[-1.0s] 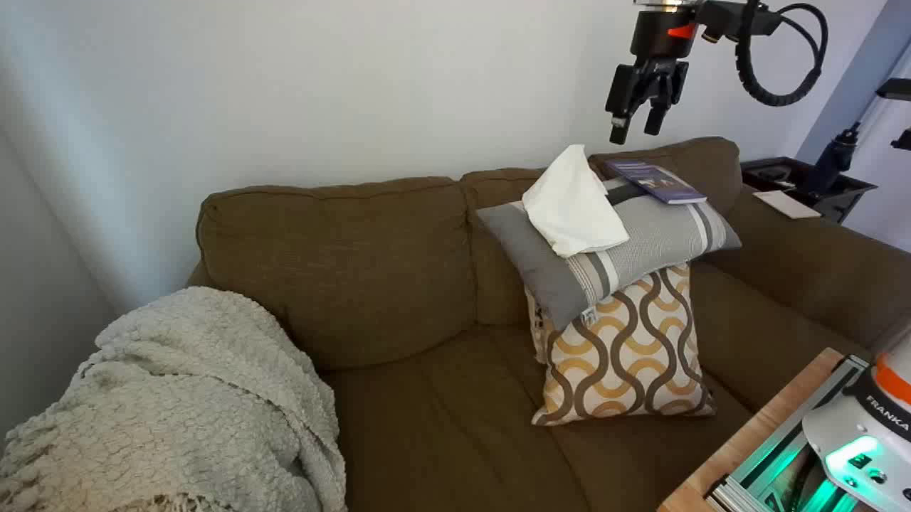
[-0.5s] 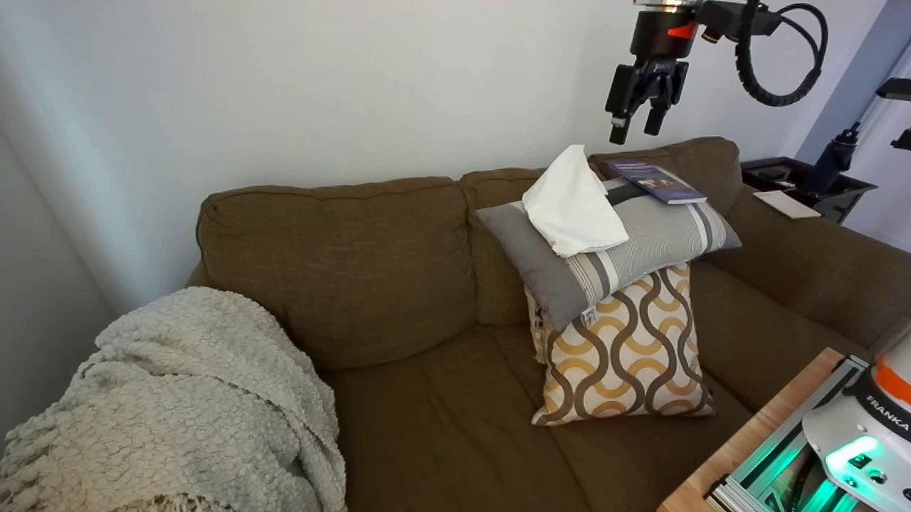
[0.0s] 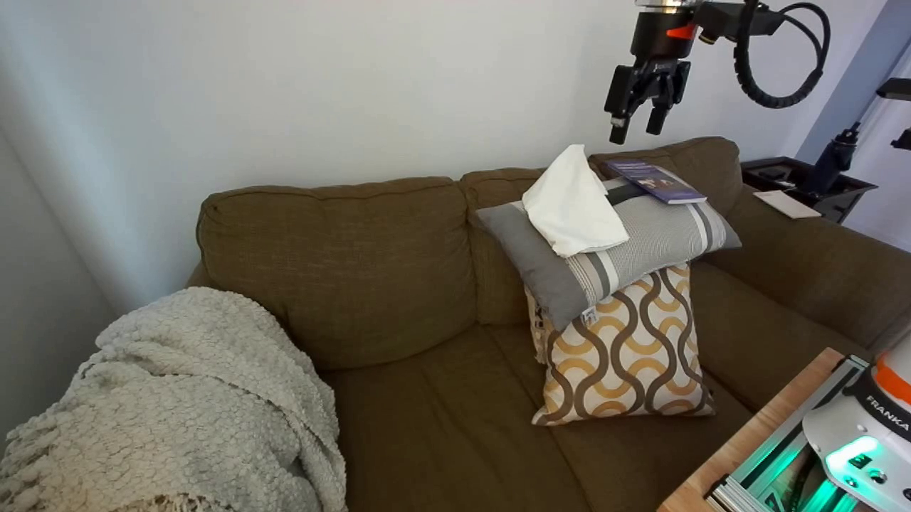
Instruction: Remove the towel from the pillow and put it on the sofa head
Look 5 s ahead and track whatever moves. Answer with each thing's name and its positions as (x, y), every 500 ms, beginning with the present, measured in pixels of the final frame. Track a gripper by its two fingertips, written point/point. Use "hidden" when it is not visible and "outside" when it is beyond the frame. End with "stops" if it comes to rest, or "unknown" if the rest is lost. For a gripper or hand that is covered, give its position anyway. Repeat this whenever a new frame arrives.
black robot gripper: (616, 142)/(652, 134) (634, 156)/(683, 146) (648, 172)/(695, 165) (639, 157)/(675, 156) (631, 142)/(656, 148) (621, 131)/(636, 142) (601, 137)/(614, 148) (581, 143)/(592, 153) (570, 149)/(579, 160) (570, 156)/(577, 169) (571, 154)/(576, 169)

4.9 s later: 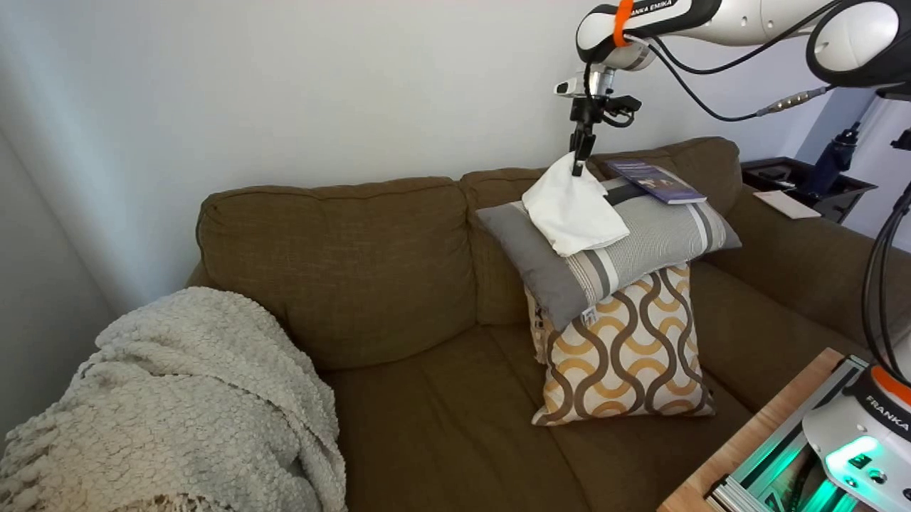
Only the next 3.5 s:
white towel: (574, 209) (566, 183) (557, 157) (547, 136) (513, 130) (493, 147) (506, 158) (526, 166)
black robot gripper: (571, 161)/(576, 176) (571, 136)/(575, 147) (572, 112)/(574, 118) (566, 91)/(568, 94) (531, 91)/(534, 94) (509, 111)/(512, 112) (521, 127)/(524, 128) (540, 142)/(543, 143)

